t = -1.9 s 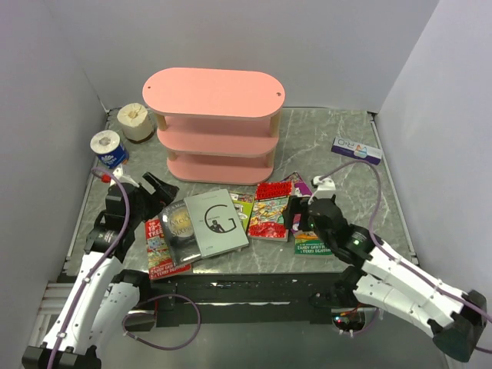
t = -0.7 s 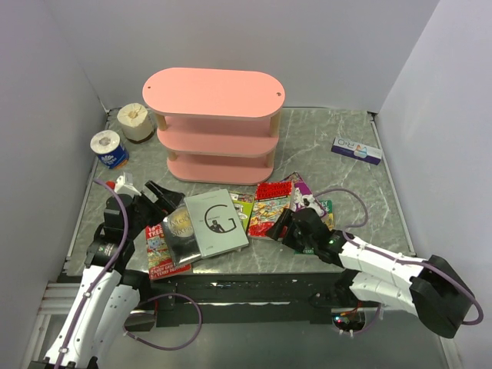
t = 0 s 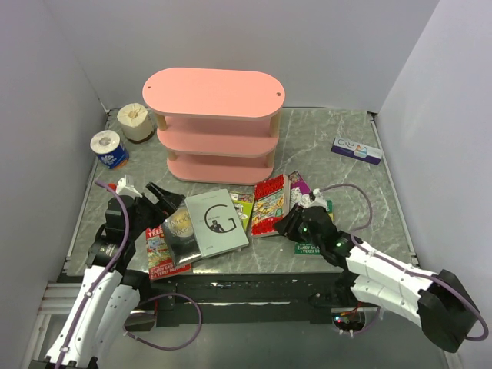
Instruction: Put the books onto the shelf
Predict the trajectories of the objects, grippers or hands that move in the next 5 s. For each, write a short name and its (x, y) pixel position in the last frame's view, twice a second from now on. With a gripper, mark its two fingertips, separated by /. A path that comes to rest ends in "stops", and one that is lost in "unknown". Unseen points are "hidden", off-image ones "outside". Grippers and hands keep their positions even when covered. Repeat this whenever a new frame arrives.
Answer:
red Treehouse book: (271, 206) (272, 193) (262, 125) (246, 88) (245, 90) (248, 91) (249, 91) (250, 92) (256, 93) (260, 101) (260, 101)
robot's left gripper: (167, 209)/(183, 196) (167, 210)/(183, 197) (166, 200)/(181, 187) (164, 179)/(179, 165) (162, 166)/(178, 152) (164, 164)/(180, 150) (164, 158)/(180, 144) (161, 160)/(177, 146) (159, 161)/(176, 146) (164, 115)/(180, 101) (195, 69)/(205, 58)
robot's right gripper: (274, 225)/(280, 227) (278, 216)/(281, 217) (288, 162)/(291, 161) (249, 109)/(252, 111) (249, 91)/(263, 102) (270, 110)/(289, 118) (230, 124)/(256, 117) (218, 116)/(244, 102) (235, 118)/(256, 107) (247, 125)/(273, 113) (299, 111)/(299, 111)

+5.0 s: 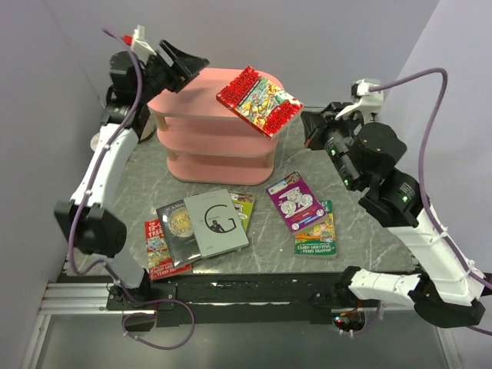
red Treehouse book: (260, 101) (259, 101) (254, 98) (241, 95) (229, 91) (223, 88) stops
robot's left gripper: (197, 72)/(207, 61) (211, 74)/(220, 64) (211, 74)/(220, 65) (204, 79)/(214, 70) (193, 85)/(204, 76) (186, 83)/(197, 73) (182, 88)/(194, 78) (141, 91)/(157, 72) (177, 162)/(195, 150) (226, 213)/(244, 208) (242, 218)/(260, 213)
robot's right gripper: (299, 112)/(299, 112) (282, 135)/(282, 135) (285, 123)/(285, 123) (270, 104)/(270, 104) (266, 98)/(266, 98) (262, 93)/(262, 93) (258, 91)/(258, 91) (274, 88)/(287, 91) (288, 161)/(309, 166) (301, 201)/(323, 210) (307, 207)/(329, 217)

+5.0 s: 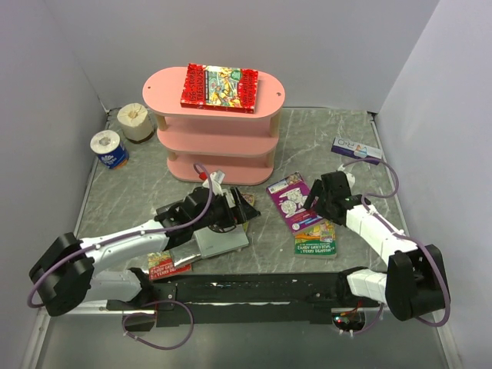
purple book: (296, 202) (281, 202) (274, 206) (271, 208) (277, 215) (275, 214) (268, 219) (267, 228) (261, 207) (241, 137) (214, 56)
green Treehouse book: (314, 228) (302, 227) (298, 227) stops
robot's left gripper: (242, 218)/(259, 213) (248, 221)/(266, 215) (249, 221)/(268, 216) (252, 226)/(270, 220) (249, 223)/(266, 219) (227, 217)/(244, 213) (226, 216)/(237, 216) (234, 212)/(241, 214) (244, 203)/(244, 204) (189, 114)/(190, 115) (176, 47)/(179, 44)
robot's right gripper: (307, 207)/(329, 217) (294, 209)/(311, 218) (285, 221)/(292, 225) (279, 221)/(285, 224) (285, 226)/(289, 228) (287, 226)/(291, 228) (286, 228)/(288, 228) (286, 237)/(287, 237) (286, 237)/(288, 235) (298, 182)/(311, 179) (296, 153)/(311, 153)

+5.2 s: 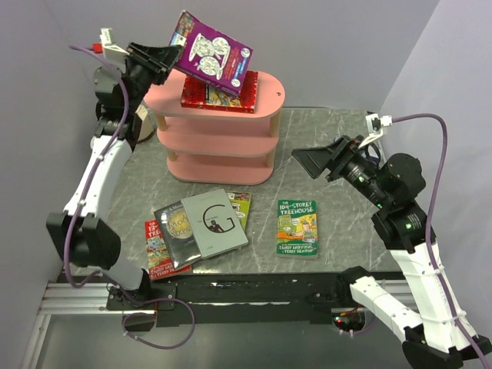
purple book: (211, 54) (219, 72) (216, 79) (215, 79) (214, 79) (215, 78) (215, 77) (216, 78) (216, 78) stops
robot's left gripper: (179, 49)/(181, 45) (187, 65)/(190, 59) (179, 78)/(191, 61) (166, 85)/(183, 68) (146, 84)/(164, 66) (151, 86)/(167, 68) (154, 84)/(169, 67) (162, 86)/(170, 78) (168, 90)/(176, 83) (170, 93)/(178, 86) (173, 96)/(181, 89)
robot's right gripper: (294, 149)/(309, 148) (286, 143)/(302, 144) (275, 126)/(283, 126) (242, 127)/(242, 127) (232, 117)/(232, 117) (244, 111)/(244, 111) (254, 101)/(254, 101) (255, 96)/(255, 96) (251, 97)/(251, 97) (253, 95)/(253, 95) (257, 93)/(257, 93)

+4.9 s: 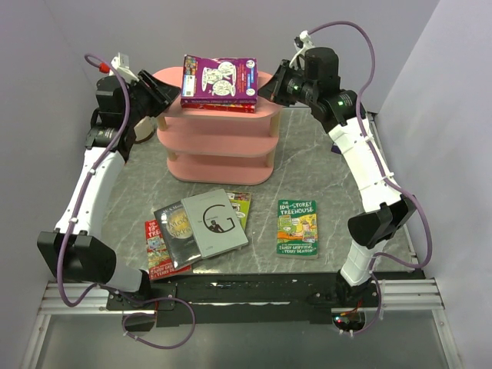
robot's left gripper: (173, 96)/(181, 89) (172, 93)/(182, 85) (170, 92)/(181, 83) (165, 91)/(177, 80) (167, 91)/(178, 81) (169, 91)/(180, 82) (161, 91)/(177, 78) (150, 95)/(165, 79) (150, 117)/(163, 102) (222, 218)/(238, 214) (257, 230)/(275, 228)
robot's right gripper: (257, 93)/(257, 93) (257, 93)/(257, 93) (257, 93)/(257, 93) (254, 95)/(254, 95) (254, 97)/(254, 97) (256, 96)/(256, 96) (257, 97)/(257, 97) (259, 101)/(261, 101) (275, 132)/(284, 133) (293, 214)/(311, 221) (303, 228)/(321, 241)

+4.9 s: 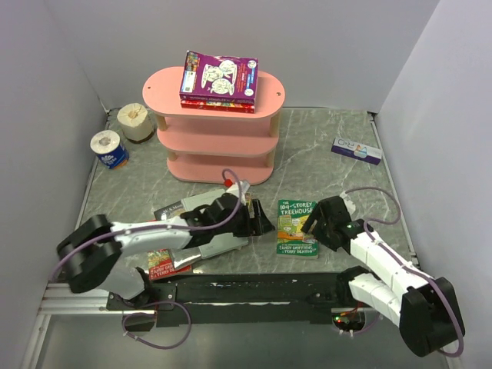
green Treehouse book: (298, 228) (294, 227) (292, 224) (290, 225) (276, 225) (274, 235) (255, 188) (253, 152) (255, 147) stops
robot's left gripper: (256, 229)/(274, 227) (270, 230)/(285, 229) (273, 227)/(279, 227) (254, 231)/(271, 229) (239, 221)/(254, 220) (251, 220)/(253, 221) (230, 181)/(232, 182) (212, 135)/(214, 135) (224, 140)/(227, 139) stops
robot's right gripper: (304, 230)/(322, 242) (297, 225)/(314, 237) (294, 226)/(305, 233) (298, 231)/(302, 233) (286, 225)/(289, 226) (282, 236)/(285, 235) (296, 201)/(307, 195) (296, 180)/(297, 178) (293, 165)/(293, 164) (290, 168)/(293, 167) (278, 154)/(280, 156)

